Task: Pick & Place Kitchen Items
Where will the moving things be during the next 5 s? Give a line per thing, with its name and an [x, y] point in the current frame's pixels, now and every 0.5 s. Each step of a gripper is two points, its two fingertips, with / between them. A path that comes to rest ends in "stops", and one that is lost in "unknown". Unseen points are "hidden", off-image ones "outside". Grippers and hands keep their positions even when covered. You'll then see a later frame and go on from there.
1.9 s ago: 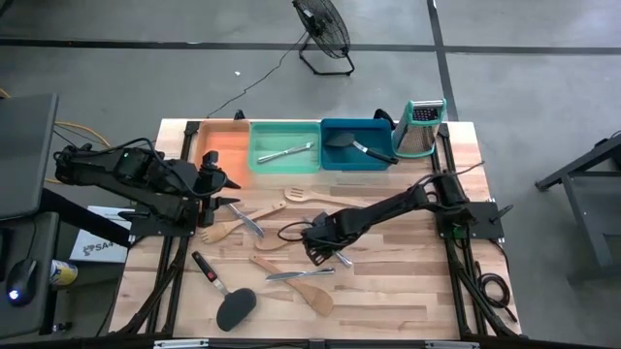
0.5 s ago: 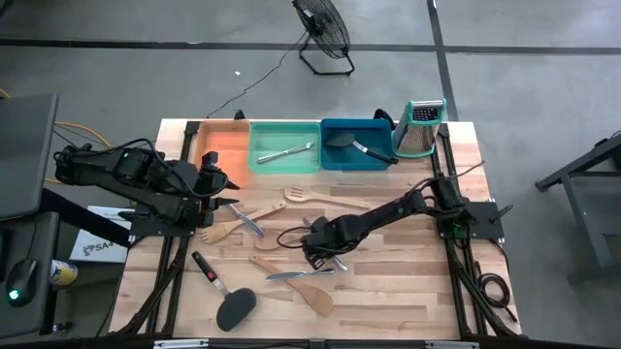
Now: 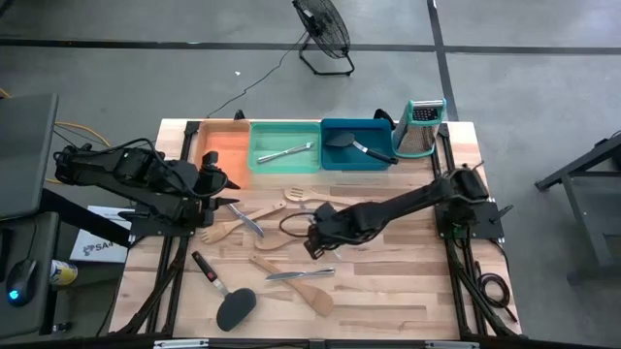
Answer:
silver table knife: [321, 232] [331, 189] [330, 165] [315, 157] [306, 148] [301, 138] [298, 136] [299, 136] [298, 129] [289, 117] [284, 120]
robot's left gripper: [240, 188]/[240, 200] [260, 185]/[260, 197] [291, 172]/[291, 182] [302, 158]/[302, 169] [307, 154]/[306, 174] [316, 152]/[315, 173] [316, 160]/[316, 165] [316, 160]/[316, 165] [309, 147]/[310, 151] [282, 135]/[285, 138] [274, 142]/[276, 145]
robot's right gripper: [322, 235]/[323, 234] [340, 198]/[341, 197] [337, 172]/[338, 170] [320, 169]/[321, 167] [307, 157]/[308, 156] [300, 147]/[301, 146] [300, 147]/[300, 145] [300, 151]/[301, 147] [324, 144]/[329, 132] [347, 141]/[354, 131] [351, 133]/[359, 125]

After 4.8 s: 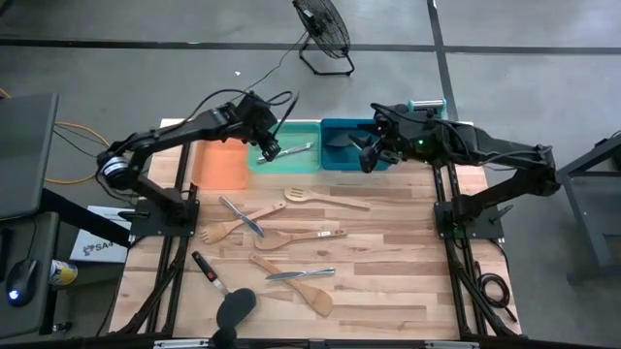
silver table knife: [284, 116] [285, 127] [285, 137] [286, 147] [288, 156] stops
robot's left gripper: [275, 138]/[277, 141] [269, 152]/[271, 155] [267, 157]/[268, 160] [266, 157]/[267, 160] [265, 157]/[268, 161] [260, 158]/[260, 158] [245, 183]/[245, 183] [243, 198]/[240, 202] [234, 206]/[227, 215] stops
robot's right gripper: [350, 135]/[357, 127] [352, 131]/[361, 123] [352, 131]/[361, 123] [349, 133]/[358, 125] [347, 134]/[356, 127] [346, 139]/[355, 131] [346, 146]/[353, 137] [348, 159]/[355, 149] [354, 191]/[360, 180] [357, 199]/[362, 188] [357, 199]/[362, 188]

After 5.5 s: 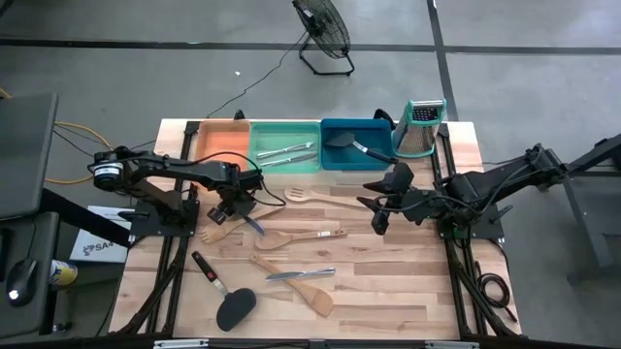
silver table knife: [244, 216] [245, 214] [248, 216] [251, 216] [256, 209] [268, 194] [283, 175] [283, 159] [280, 149] [278, 143] [277, 137]
robot's left gripper: [239, 207]/[234, 214] [240, 210]/[237, 213] [240, 212]/[239, 213] [242, 213]/[241, 215] [247, 207]/[246, 209] [267, 197]/[267, 199] [287, 176]/[288, 178] [285, 158]/[286, 159] [281, 151]/[283, 152] [281, 142]/[283, 143] [275, 142]/[276, 143]
robot's right gripper: [358, 197]/[363, 187] [358, 197]/[363, 187] [358, 197]/[364, 187] [358, 197]/[364, 187] [358, 198]/[364, 187] [358, 197]/[364, 187] [358, 197]/[363, 187] [356, 195]/[362, 185] [355, 193]/[361, 183] [356, 188]/[363, 179] [358, 182]/[365, 174]

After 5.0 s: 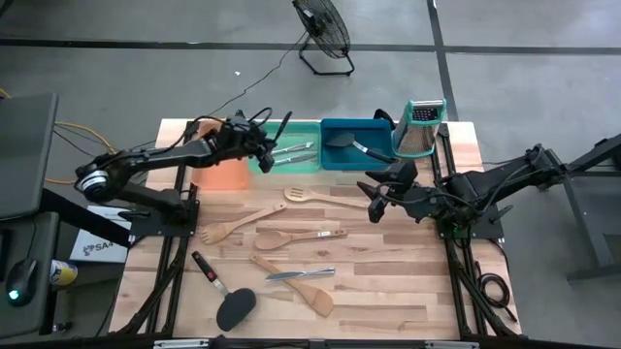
silver table knife: [277, 137] [287, 136] [289, 142] [286, 148] [286, 148] [285, 149] [284, 151] stops
robot's left gripper: [275, 142]/[276, 143] [278, 140]/[279, 142] [280, 147]/[280, 148] [274, 151]/[275, 153] [274, 152]/[274, 153] [274, 152]/[274, 154] [273, 151]/[275, 155] [269, 150]/[271, 156] [267, 145]/[270, 151] [266, 160]/[269, 167] [250, 185]/[253, 191]
robot's right gripper: [358, 182]/[365, 174] [359, 176]/[367, 168] [359, 175]/[367, 167] [360, 173]/[368, 166] [360, 173]/[368, 166] [360, 174]/[368, 166] [359, 176]/[367, 168] [358, 178]/[366, 170] [355, 187]/[362, 177] [345, 200]/[350, 189] [324, 211]/[328, 199]

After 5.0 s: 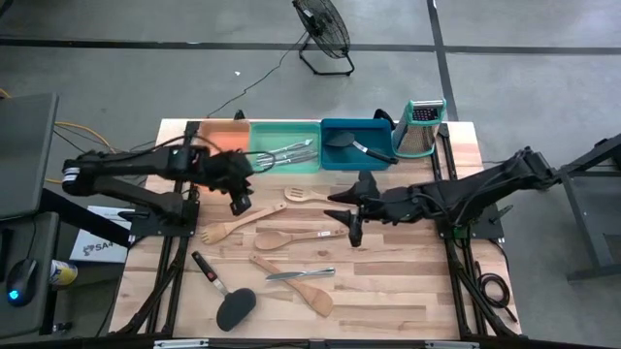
robot's left gripper: [250, 185]/[253, 191] [236, 200]/[239, 206] [240, 204]/[242, 210] stops
robot's right gripper: [324, 211]/[328, 199] [300, 238]/[301, 226] [293, 252]/[294, 238] [298, 257]/[298, 243] [296, 274]/[295, 255] [299, 282]/[297, 265] [307, 281]/[306, 265] [307, 280]/[305, 265] [309, 278]/[308, 265] [314, 273]/[313, 264] [315, 269]/[314, 263]

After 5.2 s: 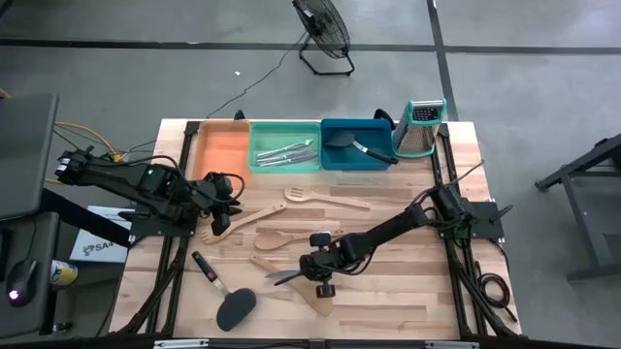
silver table knife: [299, 272] [299, 270] [298, 266] [303, 235] [309, 197] [298, 173] [284, 162] [280, 163] [300, 194] [338, 231] [354, 237]
wooden spoon: [296, 238] [296, 238] [296, 238] [296, 238] [296, 238] [296, 238] [296, 238] [296, 238] [303, 238] [318, 241] [324, 242]
robot's left gripper: [240, 204]/[242, 210] [239, 204]/[241, 210] [239, 204]/[241, 210] [241, 202]/[243, 209] [246, 193]/[248, 200] [260, 185]/[263, 193] [280, 180]/[286, 193] [288, 167]/[293, 182] [299, 168]/[301, 183] [300, 165]/[301, 170] [301, 173]/[301, 173]
robot's right gripper: [316, 271]/[315, 267] [312, 274]/[312, 272] [309, 270]/[309, 267] [316, 244]/[316, 241] [325, 207]/[326, 204] [313, 183]/[315, 181] [297, 173]/[298, 171] [289, 171]/[289, 168] [283, 167]/[283, 166] [284, 166]/[284, 166] [306, 169]/[306, 169]

